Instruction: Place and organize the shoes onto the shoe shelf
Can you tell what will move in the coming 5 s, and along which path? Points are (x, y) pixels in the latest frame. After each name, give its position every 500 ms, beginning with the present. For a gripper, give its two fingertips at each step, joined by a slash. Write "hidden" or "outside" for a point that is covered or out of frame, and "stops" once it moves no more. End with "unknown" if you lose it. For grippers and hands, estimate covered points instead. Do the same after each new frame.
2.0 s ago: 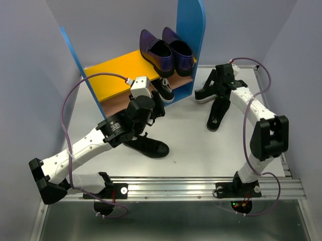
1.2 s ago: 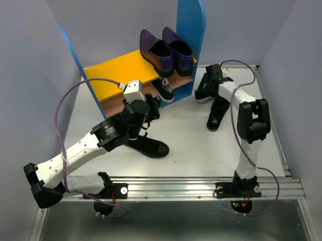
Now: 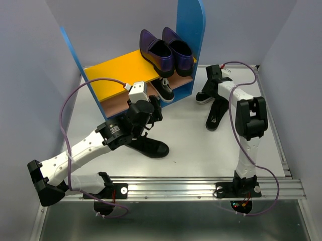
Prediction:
black sneaker with white laces: (211, 92) (209, 95) (200, 107) (188, 125) (183, 136) (183, 136) (183, 135) (187, 128) (192, 119) (196, 109) (192, 93)
robot's left gripper: (148, 110)/(160, 108) (146, 110)/(158, 109) (137, 107)/(149, 105) (136, 106)/(148, 104) (138, 105)/(150, 103) (143, 106)/(155, 104) (143, 104)/(155, 102) (140, 103)/(152, 101) (130, 99)/(143, 95) (127, 97)/(139, 93) (125, 97)/(137, 93)
robot's right gripper: (207, 93)/(214, 96) (211, 97)/(211, 97) (209, 104)/(209, 104) (190, 134)/(190, 134) (192, 135)/(199, 135) (196, 136)/(203, 136) (195, 140)/(202, 140) (199, 140)/(199, 140) (207, 128)/(207, 128) (211, 116)/(211, 116) (208, 101)/(208, 101)

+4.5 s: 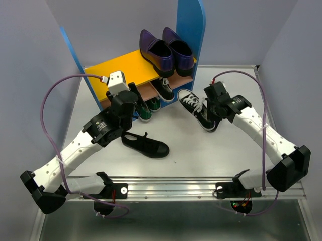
black sneaker with white laces: (196, 109) (192, 93) (185, 82) (181, 76) (181, 76) (181, 76) (180, 74) (177, 72) stops
robot's left gripper: (127, 97)/(139, 93) (125, 97)/(137, 93) (123, 97)/(135, 93) (121, 97)/(133, 93) (121, 97)/(133, 93) (122, 98)/(134, 94) (122, 98)/(134, 94) (119, 99)/(131, 95) stops
robot's right gripper: (211, 116)/(211, 116) (208, 101)/(208, 101) (199, 88)/(199, 88) (191, 81)/(196, 82) (192, 81)/(197, 82) (199, 89)/(204, 91) (196, 99)/(200, 100) (189, 87)/(192, 88) (184, 107)/(188, 108) (171, 108)/(175, 109) (170, 103)/(173, 103)

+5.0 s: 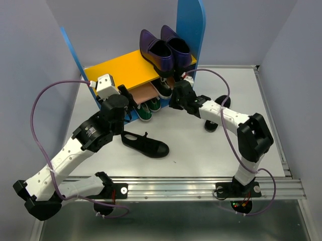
all-black shoe: (145, 145) (145, 145) (145, 145) (146, 145) (150, 146) (159, 147) (174, 145) (174, 145) (175, 143) (181, 139) (181, 140)
robot's left gripper: (119, 99)/(131, 95) (132, 123)/(143, 123) (136, 140)/(151, 141) (133, 137)/(147, 136) (149, 137)/(149, 137) (161, 141)/(161, 141) (172, 133)/(182, 132) (160, 115)/(171, 114) (157, 114)/(167, 113) (158, 118)/(168, 118) (155, 127)/(165, 129)
robot's right gripper: (170, 103)/(173, 104) (188, 118)/(199, 120) (193, 118)/(206, 121) (193, 118)/(206, 121) (194, 118)/(206, 121) (195, 120)/(208, 123) (191, 124)/(206, 127) (173, 146)/(189, 144) (173, 152)/(190, 149) (188, 141)/(206, 141) (189, 133)/(206, 136)

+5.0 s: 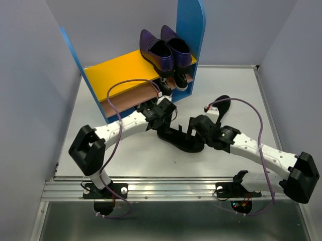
all-black shoe: (181, 140) (180, 140) (179, 143) (179, 144) (179, 145) (177, 140) (165, 124) (156, 122) (147, 114) (142, 106) (141, 97)
robot's left gripper: (155, 126)/(165, 128) (160, 128)/(160, 128) (156, 148)/(166, 151) (158, 146)/(167, 150) (161, 147)/(168, 150) (164, 146)/(164, 146) (157, 138)/(157, 138) (148, 136)/(148, 136) (141, 128)/(141, 128) (140, 119)/(140, 119) (140, 107)/(140, 107)
robot's right gripper: (188, 134)/(206, 136) (192, 132)/(210, 135) (192, 133)/(210, 136) (194, 131)/(212, 135) (196, 130)/(213, 133) (198, 127)/(216, 131) (202, 120)/(220, 126) stops

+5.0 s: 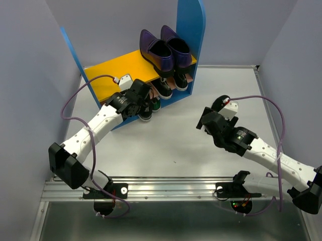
all-black shoe: (141, 97) (139, 90) (138, 87) stops
all-black shoe: (218, 113) (218, 113) (218, 113) (218, 113) (218, 113) (218, 113) (218, 113) (206, 121) (188, 133) (189, 136) (189, 137)
robot's left gripper: (140, 107)/(140, 107) (138, 103)/(138, 103) (136, 99)/(142, 96) (135, 102)/(145, 98) (129, 113)/(140, 110) (144, 128)/(155, 128) (146, 127)/(157, 127) (148, 122)/(158, 122) (154, 120)/(164, 120) (170, 133)/(181, 136) (175, 147)/(189, 151)
robot's right gripper: (201, 119)/(219, 125) (201, 120)/(219, 125) (201, 120)/(219, 125) (197, 119)/(215, 123) (206, 115)/(224, 121) (214, 123)/(229, 131) (217, 121)/(229, 127) (214, 124)/(214, 124) (194, 141)/(194, 141) (192, 138)/(209, 142) (216, 114)/(233, 122)

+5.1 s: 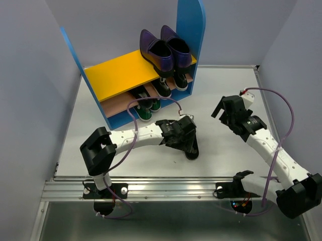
all-black shoe: (189, 137) (189, 137) (187, 136) (172, 132) (150, 133) (135, 127) (121, 118) (120, 110) (119, 100) (118, 95) (119, 96)
robot's left gripper: (176, 147)/(189, 151) (184, 145)/(194, 147) (184, 146)/(184, 146) (164, 143)/(164, 143) (144, 145)/(144, 145) (132, 141)/(132, 141) (118, 130)/(118, 130) (118, 119)/(118, 119) (115, 110)/(115, 110) (115, 103)/(115, 103) (117, 106)/(117, 106)
robot's right gripper: (216, 112)/(233, 121) (216, 112)/(232, 120) (215, 113)/(231, 121) (213, 113)/(229, 120) (212, 112)/(228, 120) (211, 112)/(227, 120) stops

